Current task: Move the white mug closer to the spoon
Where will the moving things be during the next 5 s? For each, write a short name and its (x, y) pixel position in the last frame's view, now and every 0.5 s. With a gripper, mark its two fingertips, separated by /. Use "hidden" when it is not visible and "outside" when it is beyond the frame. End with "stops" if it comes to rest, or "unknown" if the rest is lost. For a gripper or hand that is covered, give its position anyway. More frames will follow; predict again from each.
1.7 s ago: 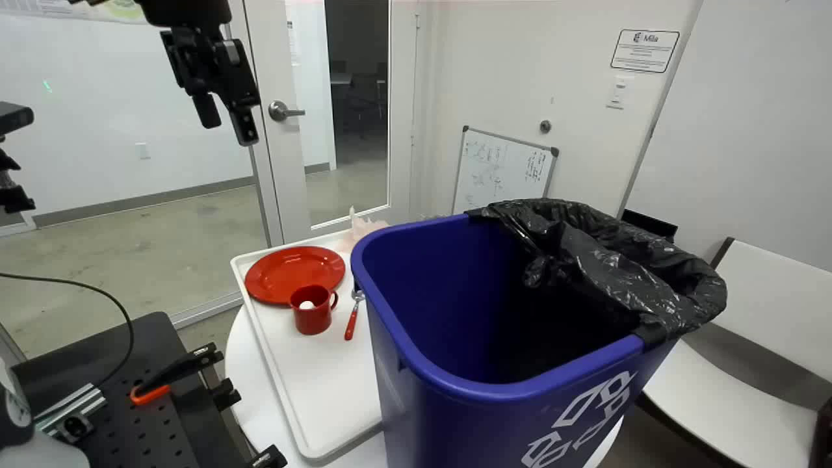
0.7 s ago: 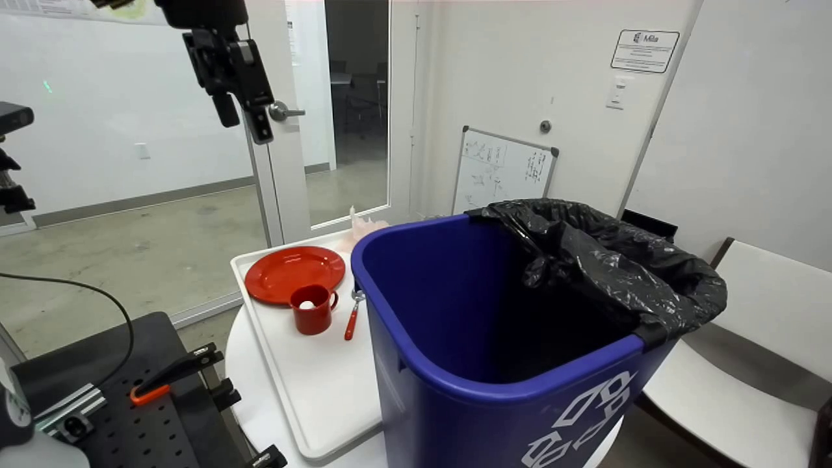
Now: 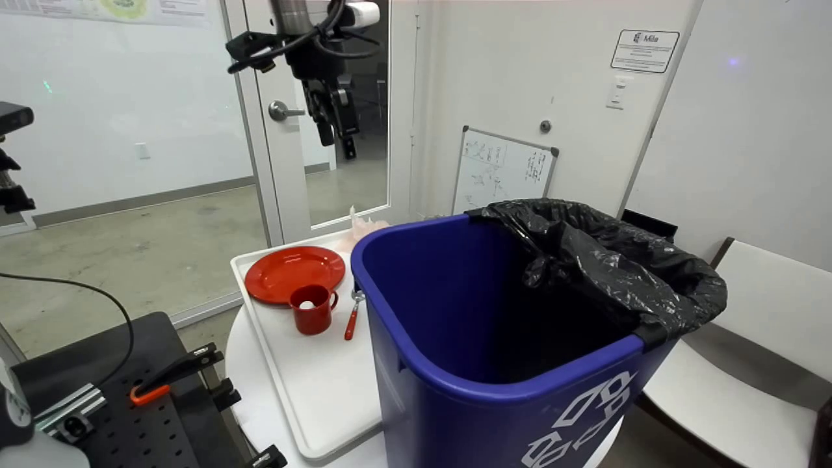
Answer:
gripper: (353, 160)/(332, 146) (355, 162)/(334, 147) (368, 163)/(347, 149) (387, 172)/(356, 165) (407, 194)/(378, 186) (407, 195)/(378, 186) (407, 219)/(380, 209) (416, 234)/(391, 225) (423, 244)/(398, 235) (420, 257)/(395, 247) (416, 264)/(396, 255)

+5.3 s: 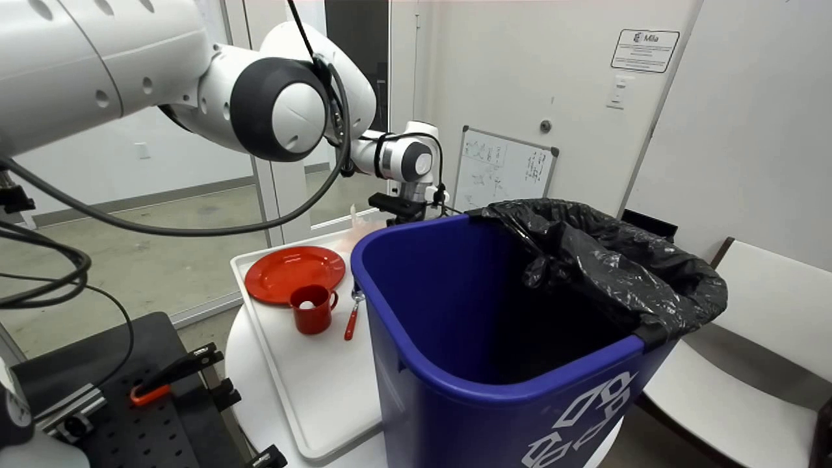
gripper: (412, 265)/(398, 259) (405, 262)/(402, 261) (399, 257)/(397, 255) (398, 242)/(396, 240) (393, 236)/(392, 234) (378, 233)/(378, 231) (383, 241)/(383, 239) (387, 255)/(388, 253) (385, 253)/(387, 252) (372, 267)/(375, 266) (378, 273)/(381, 272)

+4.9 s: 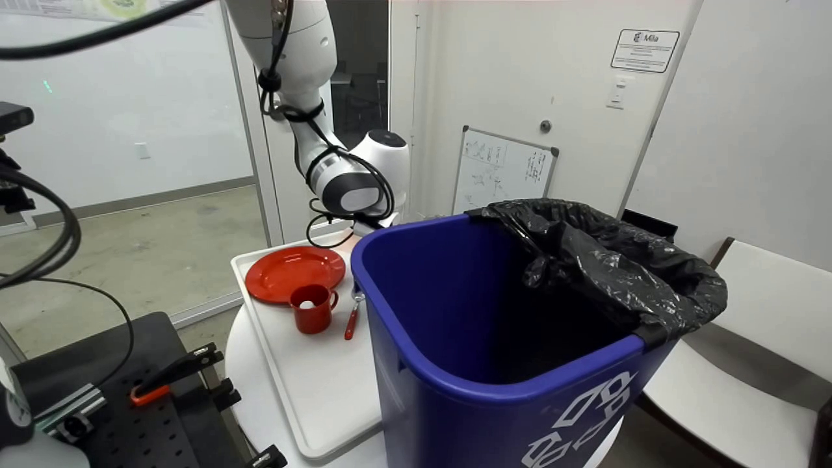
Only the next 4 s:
gripper: (378, 273)/(381, 271) (377, 275)/(384, 273) (370, 274)/(395, 267) (360, 254)/(390, 241) (352, 237)/(375, 219) stops

